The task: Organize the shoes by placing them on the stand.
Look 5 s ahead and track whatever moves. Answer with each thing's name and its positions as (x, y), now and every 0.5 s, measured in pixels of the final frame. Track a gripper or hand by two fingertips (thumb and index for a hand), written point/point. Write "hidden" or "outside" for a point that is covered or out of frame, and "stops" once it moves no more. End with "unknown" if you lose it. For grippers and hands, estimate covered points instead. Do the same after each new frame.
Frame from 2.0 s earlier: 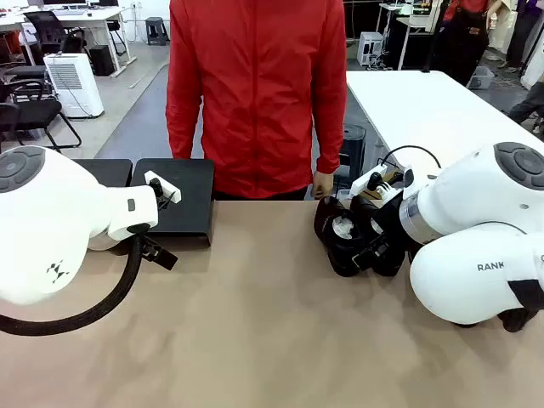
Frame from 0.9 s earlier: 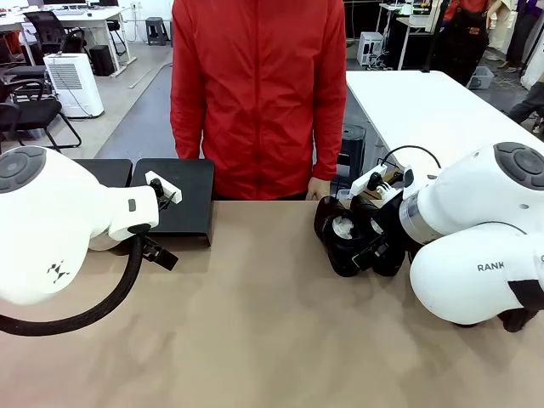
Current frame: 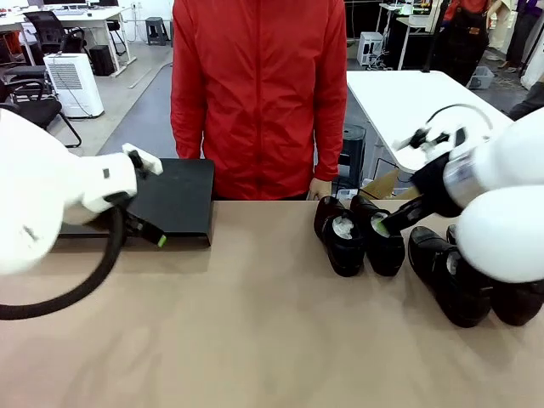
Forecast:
black leather shoe: (450, 276) (450, 276) (450, 276) (450, 276) (447, 273) (415, 190) (363, 128) (311, 114) (279, 109) (273, 108) (275, 105)
wooden shoe brush: hidden hidden hidden hidden hidden hidden hidden hidden (242, 95) (254, 92) (254, 94)
hand on the left: outside outside outside outside outside outside outside outside (246, 80)/(238, 99) (262, 76)/(253, 94) (261, 79)/(251, 96)
hand on the right: (309, 200)/(318, 203) (311, 200)/(320, 203) (356, 221)/(376, 220) (401, 243)/(433, 237) (416, 251)/(456, 243) (390, 177)/(409, 191) (347, 118)/(347, 149) (301, 103)/(297, 134) (286, 99)/(277, 129) (290, 101)/(279, 128) (293, 101)/(279, 125)
robot's left gripper: (160, 241)/(128, 224) (105, 197)/(77, 193) (70, 186)/(45, 187) stops
robot's right gripper: (413, 208)/(382, 226) (482, 194)/(453, 206) (532, 190)/(509, 195) (530, 193)/(509, 198) (533, 193)/(512, 198) (533, 194)/(511, 199) (529, 192)/(505, 197) (503, 183)/(469, 186) (505, 182)/(470, 186) (448, 202)/(407, 201) (408, 209)/(367, 211)

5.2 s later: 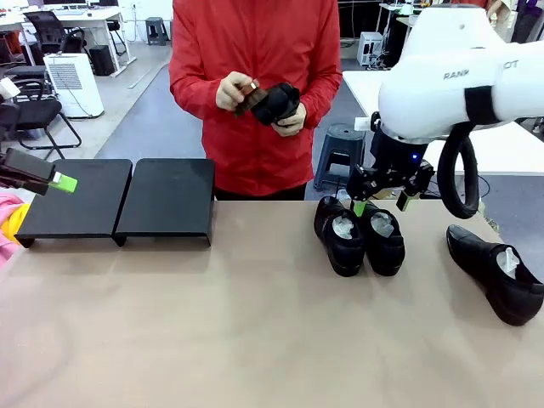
black leather shoe: (340, 236) (340, 236) (340, 236) (340, 236) (340, 236) (340, 236) (340, 236) (340, 236) (339, 236) (329, 242) (309, 258)
black leather shoe: (275, 104) (286, 99) (278, 95) (279, 99) (286, 113) (282, 122) (281, 126) (279, 128) (277, 128) (277, 126) (278, 120)
wooden shoe brush: (248, 97) (269, 87) (257, 85) (246, 89) (247, 101) (253, 112) (253, 115) (257, 110) (264, 111) (251, 117) (245, 105)
hand on the left: (252, 82)/(243, 100) (278, 71)/(269, 87) (265, 71)/(257, 88) (252, 79)/(242, 96) (257, 94)/(243, 106) (266, 108)/(249, 116) (267, 113)/(250, 121) (270, 107)/(255, 116) (279, 105)/(265, 114) (264, 109)/(250, 120) (253, 96)/(243, 111)
hand on the right: (294, 100)/(278, 123) (298, 98)/(280, 119) (295, 96)/(280, 116) (298, 97)/(290, 115) (304, 94)/(300, 115) (300, 93)/(294, 116) (299, 96)/(294, 120) (300, 97)/(296, 122) (299, 98)/(295, 122) stops
robot's right gripper: (401, 210)/(360, 212) (386, 205)/(358, 206) (379, 213)/(354, 214) (379, 216)/(354, 217) (371, 225)/(347, 225) (368, 227)/(345, 227) (363, 231)/(340, 230) (357, 236)/(346, 235) (355, 237)/(354, 237) (347, 231)/(346, 231) (332, 252)/(331, 252)

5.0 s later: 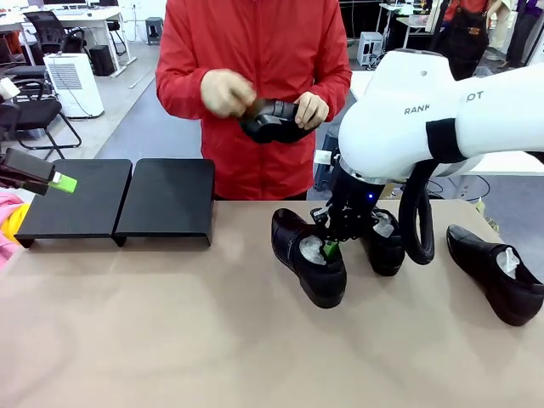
black leather shoe: (309, 258) (290, 270) (270, 282) (258, 296) (253, 307) stops
black leather shoe: (278, 120) (290, 107) (302, 94) (310, 91) (316, 94) (318, 95) (317, 101) (319, 106) (322, 108) (317, 106) (321, 100)
wooden shoe brush: (245, 105) (261, 94) (277, 83) (285, 81) (288, 83) (292, 82) (285, 87) (284, 95) (283, 104) (283, 98) (286, 96)
hand on the left: (253, 96)/(243, 111) (268, 84)/(259, 101) (282, 73)/(276, 91) (291, 68)/(285, 86) (297, 67)/(290, 85) (301, 67)/(293, 86) (298, 71)/(289, 87) (301, 78)/(290, 91) (299, 88)/(289, 101) (298, 80)/(288, 94) (298, 80)/(289, 96)
hand on the right: (297, 101)/(298, 122) (293, 97)/(291, 117) (290, 93)/(285, 112) (290, 92)/(284, 108) (293, 91)/(289, 103) (296, 89)/(293, 99) (306, 88)/(303, 113) (324, 86)/(326, 126) (325, 86)/(331, 128) (322, 83)/(323, 128) (322, 83)/(319, 121)
robot's left gripper: (70, 187)/(46, 188) (70, 187)/(46, 188) (70, 187)/(45, 188) (70, 187)/(45, 188) (70, 187)/(45, 188) (70, 187)/(45, 188) (70, 187)/(45, 188) (70, 187)/(45, 188) (99, 204)/(70, 197) (160, 243)/(123, 231) (169, 249)/(128, 236)
robot's right gripper: (332, 252)/(331, 252) (334, 252)/(333, 252) (291, 277)/(290, 277) (271, 298)/(270, 298) (276, 313)/(266, 311) (305, 312)/(271, 308) (319, 310)/(271, 307) (318, 310)/(270, 306) (355, 287)/(308, 272) (405, 290)/(360, 265) (410, 292)/(366, 264)

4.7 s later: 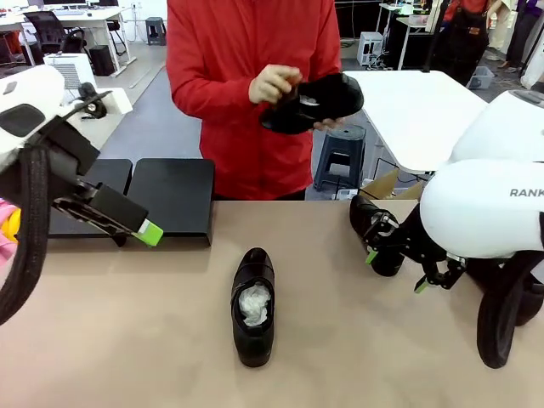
black leather shoe: (314, 104) (326, 98) (330, 93) (332, 89) (341, 85) (352, 87) (334, 94) (330, 106) (313, 105) (318, 103) (334, 94)
wooden shoe brush: (285, 93) (286, 98) (290, 98) (293, 97) (297, 94) (287, 95) (285, 97) (292, 109) (312, 74) (312, 76) (289, 97)
hand on the left: (299, 74)/(290, 89) (297, 85)/(289, 100) (297, 89)/(290, 104) (298, 92)/(292, 108) (301, 92)/(296, 107) (288, 86)/(289, 101) (295, 79)/(289, 92) (309, 88)/(297, 100) (329, 49)/(321, 63) (328, 56)/(321, 69) (292, 84)/(293, 98)
hand on the right: (321, 82)/(317, 126) (323, 84)/(321, 118) (321, 87)/(322, 109) (317, 88)/(323, 100) (321, 87)/(332, 94) (332, 84)/(342, 99) (333, 78)/(343, 110) (325, 84)/(349, 117) (322, 81)/(330, 120) (324, 82)/(331, 118) (323, 87)/(326, 111)
robot's left gripper: (154, 237)/(117, 225) (221, 278)/(168, 264) (275, 318)/(215, 314) (310, 326)/(254, 327) (322, 326)/(271, 330) (322, 312)/(271, 315) (321, 300)/(273, 303) (315, 301)/(269, 302) (306, 305)/(269, 305) (284, 307)/(269, 307) (275, 304)/(272, 304)

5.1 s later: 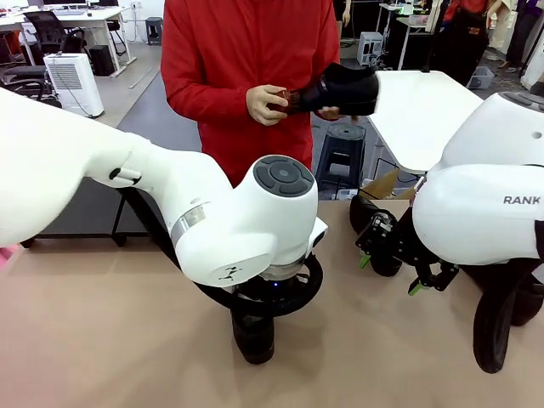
black leather shoe: (252, 303) (210, 254) (99, 167) (77, 170) (79, 174) (62, 161) (52, 168) (46, 173) (47, 176) (48, 180) (49, 184)
black leather shoe: (337, 92) (325, 98) (316, 106) (318, 115) (326, 112) (335, 111) (330, 117) (377, 142) (435, 235) (448, 265) (450, 279)
wooden shoe brush: (285, 101) (283, 99) (286, 98) (285, 106) (280, 116) (225, 119) (228, 129) (238, 135) (251, 142) (258, 146) (262, 148)
hand on the left: (285, 89)/(287, 104) (286, 92)/(282, 108) (295, 87)/(288, 103) (298, 89)/(290, 102) (295, 101)/(286, 113) (228, 105)/(226, 122) (230, 116)/(229, 133) (241, 122)/(241, 140) (255, 130)/(250, 149) (261, 134)/(256, 153) (265, 136)/(260, 156)
hand on the right: (323, 88)/(325, 110) (312, 92)/(309, 115) (334, 86)/(303, 127) (318, 92)/(319, 136) (322, 90)/(335, 130) (337, 86)/(319, 127) (322, 93)/(307, 126) (369, 119)/(354, 139) (409, 205)/(431, 209) (417, 233)/(449, 231) (418, 245)/(453, 241)
robot's left gripper: (274, 302)/(271, 302) (226, 235)/(223, 235) (116, 158)/(114, 158) (86, 166)/(84, 165) (95, 171)/(93, 170) (76, 164)/(74, 163) (65, 171)/(63, 170) (59, 175)/(57, 174) (58, 177)/(56, 177) (64, 182)/(55, 181) (69, 177)/(43, 173)

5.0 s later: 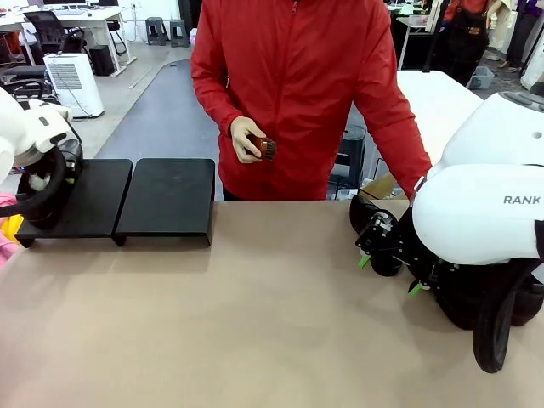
black leather shoe: (498, 275) (498, 275) (498, 275) (498, 275) (498, 275) (498, 275) (498, 275) hidden (406, 133) (311, 114) (285, 105)
wooden shoe brush: (262, 148) (259, 147) (247, 142) (237, 137) (240, 139) (254, 141) (256, 143) (258, 142) (258, 139) (226, 134) (223, 127)
hand on the left: (265, 136)/(260, 156) (263, 135)/(258, 155) (248, 130)/(246, 150) (237, 126)/(239, 145) (239, 127)/(241, 147) (255, 130)/(253, 150) (258, 132)/(254, 153) (260, 131)/(257, 152) (258, 127)/(259, 147) (227, 123)/(227, 142) (223, 116)/(224, 135)
hand on the right: (418, 245)/(453, 241) (420, 234)/(450, 234) (374, 184)/(374, 192) (310, 190)/(315, 195) (327, 186)/(335, 189) (442, 200)/(463, 204) (453, 235)/(481, 232) (458, 208)/(484, 211) (388, 117)/(382, 152) (301, 98)/(295, 133) (280, 95)/(273, 126)
robot's left gripper: (69, 177)/(43, 173) (59, 157)/(31, 154) (63, 165)/(35, 162) (66, 145)/(37, 141) (98, 122)/(70, 118) (88, 135)/(68, 129) (90, 133)/(70, 129) (101, 180)/(76, 180) (94, 187)/(67, 190) stops
robot's right gripper: (409, 292)/(365, 264) (409, 292)/(365, 264) (409, 292)/(365, 264) (409, 292)/(365, 265) (410, 297)/(360, 273) (427, 299)/(371, 280) (427, 299)/(371, 280) (427, 299)/(371, 280) (439, 279)/(384, 271) (416, 216)/(372, 220) (384, 220)/(346, 222)

